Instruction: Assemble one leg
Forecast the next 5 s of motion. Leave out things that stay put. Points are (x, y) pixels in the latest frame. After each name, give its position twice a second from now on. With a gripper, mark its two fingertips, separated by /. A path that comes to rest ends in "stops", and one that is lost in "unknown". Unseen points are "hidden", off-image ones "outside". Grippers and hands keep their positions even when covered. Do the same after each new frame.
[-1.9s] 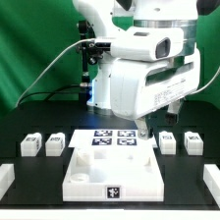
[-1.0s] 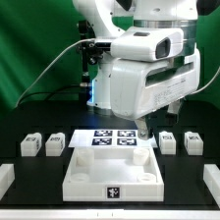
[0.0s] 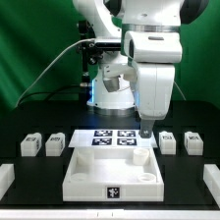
white square tabletop: (113, 174) (113, 174) (113, 174) (115, 178) (125, 181) (136, 184) (148, 186) (164, 188) (167, 188) stops
gripper: (145, 135)/(140, 122) (119, 149)/(117, 135) (115, 163)/(114, 148) (114, 157)/(114, 154) (114, 156)/(114, 155) (118, 156)/(118, 155) (158, 167)/(157, 165) (161, 168)/(161, 166) (162, 174)/(159, 160) (162, 177)/(159, 158) (161, 175)/(159, 156)

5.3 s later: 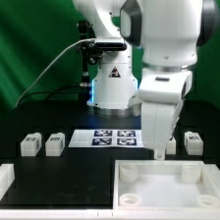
white table leg with tags: (194, 143) (194, 143) (194, 143) (194, 143) (194, 143) (194, 143) (194, 143) (195, 143) (197, 132) (199, 114) (201, 96)
gripper: (165, 152)/(175, 137) (166, 147)/(192, 137) (182, 143)/(213, 140) (182, 135)/(213, 134) (181, 134)/(211, 133) (183, 136)/(212, 135) (183, 142)/(211, 141) (189, 142)/(205, 141) (191, 142)/(203, 141) (191, 136)/(203, 135) (193, 95)/(208, 94)

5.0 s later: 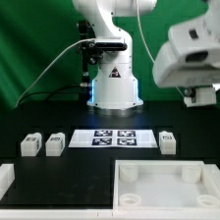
white table leg with tags: (201, 96) (193, 100) (185, 104) (185, 119) (194, 135) (198, 148) (201, 161) (206, 168) (211, 176) (210, 179) (210, 179)
gripper: (193, 95)/(208, 94) (180, 107)/(196, 105) (171, 100)/(188, 98) (167, 116)/(186, 114) (184, 134)/(204, 131) (185, 147)/(204, 144) (192, 160)/(210, 157) (195, 166)/(213, 163) (198, 176)/(216, 172) (198, 177)/(217, 175) (186, 180)/outside

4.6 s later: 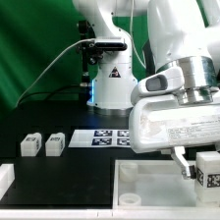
gripper: (197, 178)/(217, 175) (186, 180)/outside (185, 180)/outside (188, 155)/outside (183, 161)/outside (183, 161)/outside (176, 159)/outside (182, 172)/outside (193, 169)/outside (198, 169)/(218, 167) (208, 165)/outside

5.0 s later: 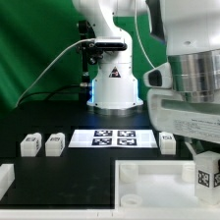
gripper: (208, 165)/outside (214, 166)/outside (208, 162)/outside (196, 165)/outside (188, 174)/outside (200, 171)/(218, 177) (203, 169)/(207, 179) (203, 165)/outside (190, 168)/outside (191, 170)/outside (203, 169)/(218, 177)

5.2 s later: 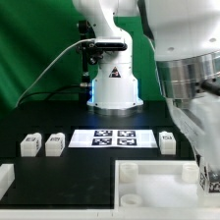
white square tabletop: (167, 188) (167, 187) (167, 188) (167, 188) (167, 188) (167, 185) (168, 185) (167, 187) (167, 188) (166, 187) (161, 183)
white table leg with tags: (211, 182) (212, 182) (211, 182) (211, 182) (211, 182) (212, 181) (212, 181) (212, 182) (211, 182) (209, 182) (200, 181)
gripper: (206, 168)/(213, 178) (210, 166)/(212, 178) (199, 164)/outside (187, 169)/outside (201, 168)/outside (211, 166)/outside (214, 165)/(216, 176) (200, 161)/outside (189, 167)/outside (199, 169)/outside (191, 167)/(212, 172)

